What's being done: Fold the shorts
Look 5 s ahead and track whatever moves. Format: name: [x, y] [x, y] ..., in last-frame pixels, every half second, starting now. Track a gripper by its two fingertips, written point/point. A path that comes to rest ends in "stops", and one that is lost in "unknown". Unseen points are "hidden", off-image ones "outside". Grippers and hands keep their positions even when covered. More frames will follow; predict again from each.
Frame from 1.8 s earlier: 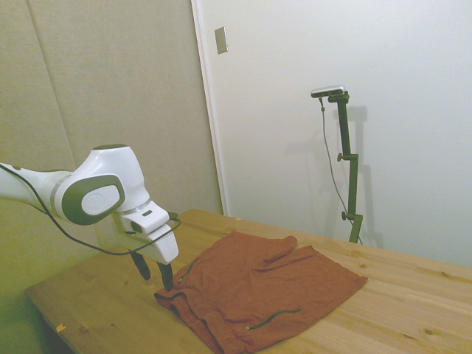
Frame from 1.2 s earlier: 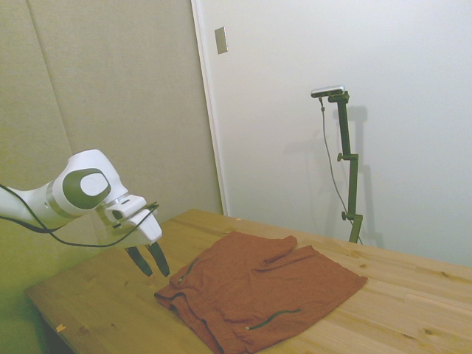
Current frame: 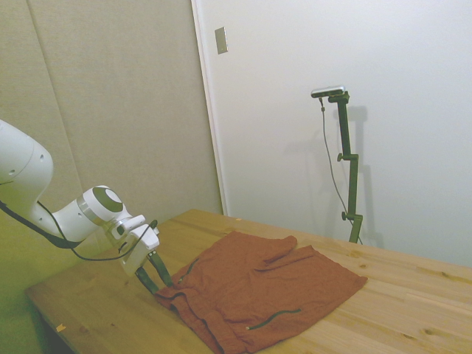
rust-brown shorts: [258, 289] [258, 289] [259, 289] [259, 289] [257, 290] [251, 291] [244, 293] [245, 294] [245, 295] [249, 296] [252, 299]
gripper: [169, 284]/[160, 294] [172, 285]/[162, 295] [171, 289]/[163, 297] [169, 295]/[165, 298] [163, 297]/[163, 297] [151, 301]/[151, 301] [142, 305]/[142, 305] [141, 299]/[141, 299] [155, 285]/[155, 285] [172, 278]/[172, 278] [182, 293]/[182, 293]

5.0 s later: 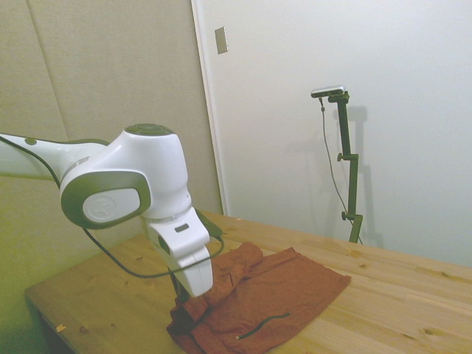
gripper: [182, 293]/[182, 293] [209, 347]/[209, 347] outside outside/[198, 341] [159, 295]/[144, 286] [170, 267]/[160, 279] [174, 277]/[162, 287] [186, 274]/[171, 281] [201, 274]/[185, 281] [180, 267]/[162, 272] [190, 279]/[171, 284]

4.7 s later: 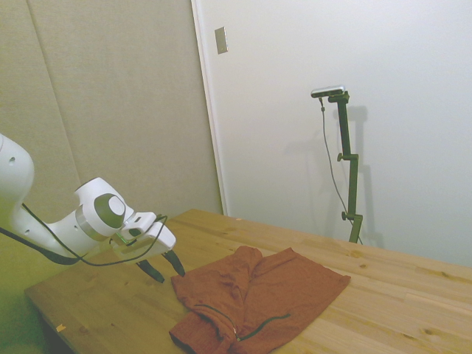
rust-brown shorts: [252, 301] [253, 301] [253, 300] [254, 300] [254, 300] [254, 300] [255, 300] [256, 299] [258, 298] [263, 300] [265, 301]
gripper: [183, 274]/[164, 279] [195, 279]/[176, 283] [206, 276]/[187, 280] [208, 272]/[190, 276] [204, 274]/[194, 276] [200, 277]/[198, 277] [202, 271]/[202, 271] [221, 245]/[221, 245] [252, 240]/[252, 240] [291, 251]/[291, 251] [316, 246]/[316, 246]

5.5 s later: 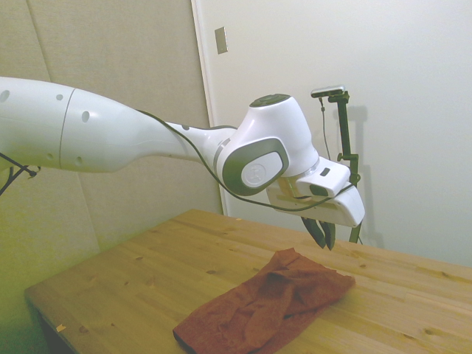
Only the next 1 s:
gripper: [328, 247]/[327, 246] [323, 250]/[310, 245] [197, 267]/[178, 261]

